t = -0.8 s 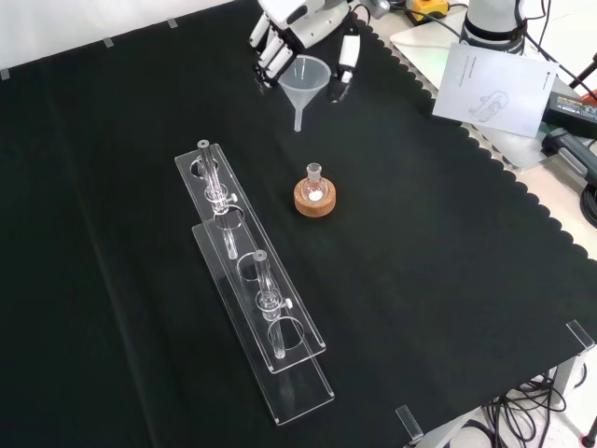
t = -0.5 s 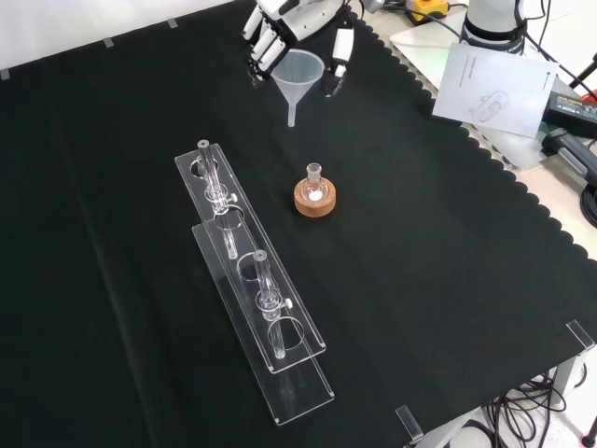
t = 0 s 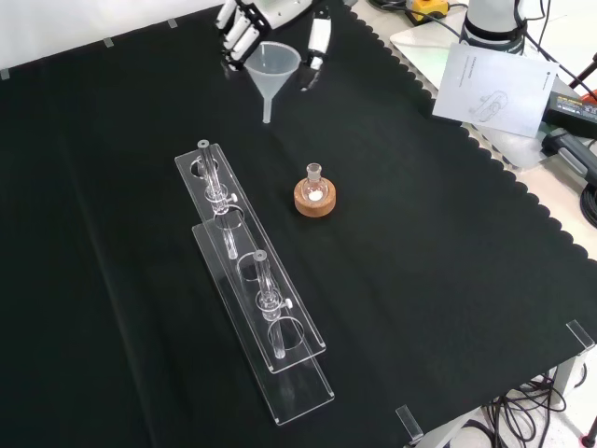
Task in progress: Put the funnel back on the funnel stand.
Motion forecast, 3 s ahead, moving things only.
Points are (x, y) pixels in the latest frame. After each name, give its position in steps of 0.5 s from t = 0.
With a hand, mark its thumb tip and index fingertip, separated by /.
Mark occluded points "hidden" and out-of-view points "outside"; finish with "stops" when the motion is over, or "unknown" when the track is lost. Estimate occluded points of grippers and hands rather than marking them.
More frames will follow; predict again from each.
translucent plastic funnel: (271, 74) (239, 85) (208, 101) (195, 119) (200, 131) (202, 147) (200, 156)
five-fingered robot hand: (304, 88)/(229, 76) (273, 99)/(196, 87) (243, 117)/(165, 105) (228, 133)/(154, 127) (234, 147)/(160, 142) (238, 157)/(159, 155) (250, 157)/(157, 155)

